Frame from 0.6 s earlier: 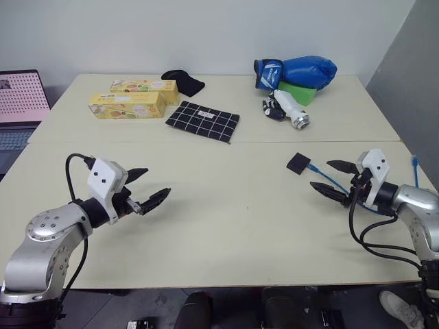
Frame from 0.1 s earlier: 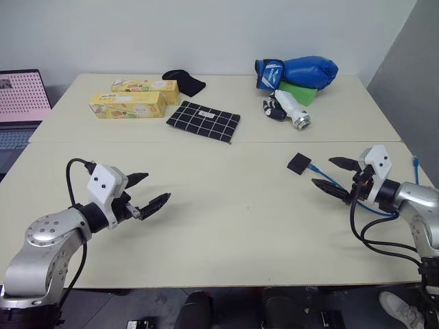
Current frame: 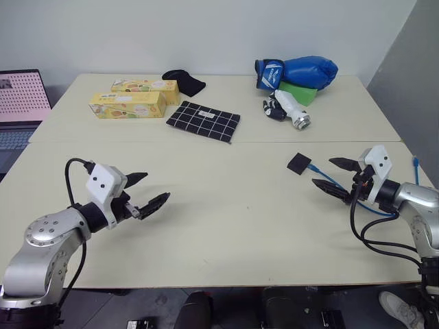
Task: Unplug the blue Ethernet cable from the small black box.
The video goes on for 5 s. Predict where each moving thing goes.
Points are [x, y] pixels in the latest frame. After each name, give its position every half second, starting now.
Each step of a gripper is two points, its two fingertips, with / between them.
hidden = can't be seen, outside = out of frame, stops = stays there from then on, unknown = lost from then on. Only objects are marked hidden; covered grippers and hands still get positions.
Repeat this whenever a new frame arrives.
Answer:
small black box: [298, 163] [298, 163] [297, 164] [287, 168] [238, 173] [223, 178] [219, 184] [219, 191] [219, 198] [218, 199] [212, 195]
blue Ethernet cable: [370, 191] [370, 191] [369, 190] [364, 187] [321, 176] [308, 177] [305, 179] [305, 181] [304, 183] [303, 184] [307, 185]
left gripper: [148, 173]/[170, 193] [174, 178]/[190, 203] [195, 180]/[206, 210] [195, 178]/[208, 204] [211, 182]/[222, 197] [219, 179]/[227, 188] [221, 182]/[224, 187] [222, 189]/[223, 197] [223, 195]/[223, 205] [222, 196]/[222, 206] [215, 193]/[216, 201]
right gripper: [329, 160]/[311, 179] [321, 160]/[305, 175] [312, 161]/[299, 172] [300, 166]/[298, 171] [248, 161]/[249, 167] [234, 164]/[234, 171] [230, 168]/[231, 177] [233, 173]/[232, 188] [235, 179]/[233, 198] [233, 187]/[231, 196] [243, 183]/[240, 190]

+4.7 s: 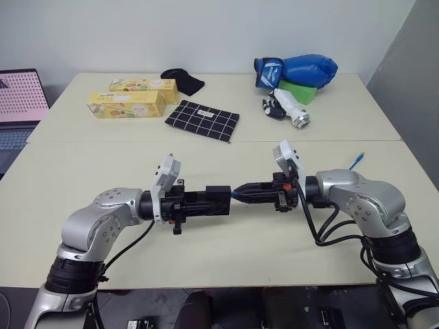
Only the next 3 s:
small black box: [218, 200] [207, 192] [196, 184] [177, 171] [157, 172] [136, 173] [124, 173]
blue Ethernet cable: [303, 184] [311, 185] [319, 185] [325, 185] stops
left gripper: [222, 197]/[222, 206] [210, 190]/[211, 198] [198, 182]/[201, 189] [178, 169]/[182, 175] [152, 177]/[164, 182] [125, 186]/[146, 189] [107, 195]/[132, 200]
right gripper: [233, 191]/[232, 196] [250, 178]/[245, 185] [266, 165]/[258, 174] [271, 151]/[261, 169] [261, 159]/[253, 179] [252, 168]/[245, 190] [255, 177]/[249, 199]

